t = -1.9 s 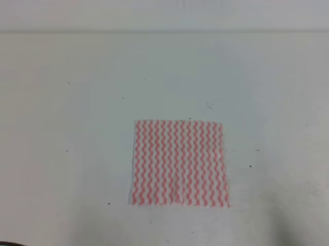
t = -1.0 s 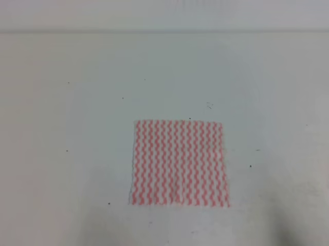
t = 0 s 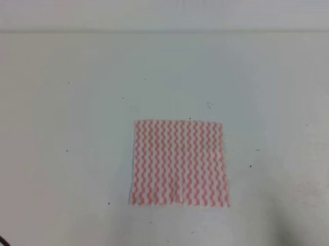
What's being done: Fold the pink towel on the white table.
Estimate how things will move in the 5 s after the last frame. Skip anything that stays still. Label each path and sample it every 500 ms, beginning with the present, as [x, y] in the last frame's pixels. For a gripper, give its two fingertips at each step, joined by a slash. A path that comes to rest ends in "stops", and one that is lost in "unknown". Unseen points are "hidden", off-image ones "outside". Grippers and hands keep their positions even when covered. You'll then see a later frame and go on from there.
left gripper: outside outside outside outside outside [8, 148]/[12, 170] [49, 143]/[43, 164] [95, 159]/[95, 177] stops
right gripper: outside outside outside outside outside [326, 166]/[323, 177] [285, 160]/[283, 172] [245, 167]/[245, 178] [231, 163]/[227, 181] [222, 166]/[218, 187] [217, 172]/[216, 195]

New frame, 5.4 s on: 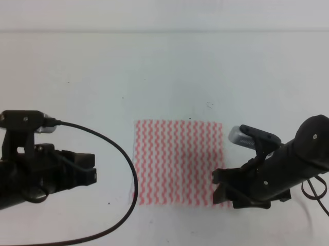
pink zigzag towel: [179, 162] [179, 162] [179, 162] [179, 162] [178, 162] [176, 157] [175, 153] stops
left gripper: [94, 160]/[96, 177] [95, 161]/[96, 178] [97, 162]/[98, 179] [98, 163]/[98, 184] [99, 164]/[98, 189] [114, 169]/[105, 203] [128, 173]/[137, 197] [136, 178]/[147, 205] [138, 184]/[147, 206] [139, 190]/[146, 205] [140, 190]/[143, 194]
right gripper: [213, 176]/[214, 201] [213, 175]/[214, 199] [211, 172]/[211, 197] [212, 171]/[216, 194] [213, 171]/[220, 191] [210, 151]/[217, 167] [208, 141]/[215, 155] [205, 136]/[212, 151] stops

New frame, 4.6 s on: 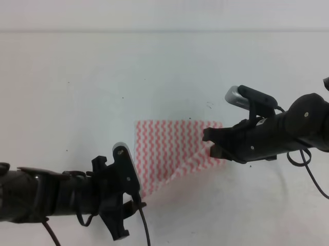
pink zigzag towel: [175, 152] [175, 151] [177, 150] [178, 148] [179, 146] [180, 143] [180, 142] stops
left gripper: [139, 192]/[145, 204] [141, 187]/[143, 191] [141, 173]/[143, 177] [141, 158]/[143, 163] [141, 145]/[143, 149] [142, 134]/[143, 138] [137, 134]/[139, 139] [137, 129]/[139, 134] [136, 128]/[137, 132] stops
right gripper: [204, 136]/[211, 152] [204, 137]/[211, 153] [204, 136]/[211, 153] [204, 136]/[211, 152] [205, 131]/[212, 146] [206, 126]/[213, 140] [207, 124]/[214, 137] [211, 121]/[218, 133] [209, 116]/[217, 129] [207, 118]/[215, 132] [207, 118]/[215, 131]

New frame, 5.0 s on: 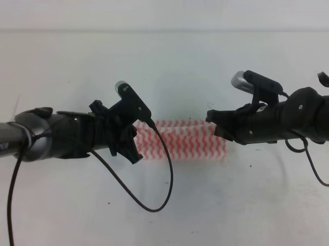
right gripper: [207, 118]/[215, 131] [207, 118]/[215, 131] [207, 118]/[215, 131] [203, 117]/[211, 130] [202, 115]/[211, 129] [202, 113]/[212, 126] [202, 114]/[211, 127] stops

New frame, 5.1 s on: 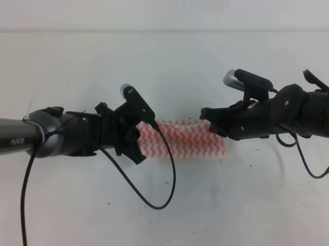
left gripper: [138, 130]/[139, 135] [139, 131]/[140, 135] [138, 129]/[140, 134] [139, 125]/[141, 129] [139, 121]/[141, 126] [139, 118]/[140, 123] [138, 119]/[140, 128] [141, 121]/[145, 139] [140, 112]/[146, 131] [144, 90]/[153, 107] [147, 115]/[157, 133]
right gripper: [202, 116]/[210, 129] [202, 116]/[210, 129] [201, 116]/[210, 129] [200, 112]/[209, 125] [200, 109]/[208, 122] stops

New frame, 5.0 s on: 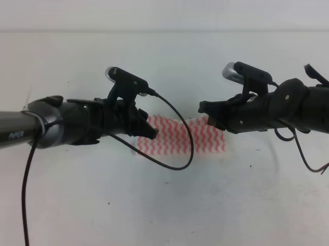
left gripper: [147, 115]/[157, 133] [147, 124]/[158, 140] [148, 123]/[159, 140] [148, 123]/[159, 140] [148, 123]/[159, 140] [148, 123]/[159, 141] [149, 122]/[158, 140] [152, 107]/[162, 122] [152, 130]/[161, 144] [160, 129]/[167, 143] [169, 128]/[172, 143]
right gripper: [199, 109]/[209, 121] [199, 110]/[208, 122] [199, 110]/[208, 123] [199, 110]/[208, 123] [200, 109]/[207, 121] [201, 107]/[206, 120] [209, 105]/[212, 119] [202, 113]/[207, 132] [200, 126]/[208, 145] [200, 124]/[208, 143] [201, 122]/[207, 141]

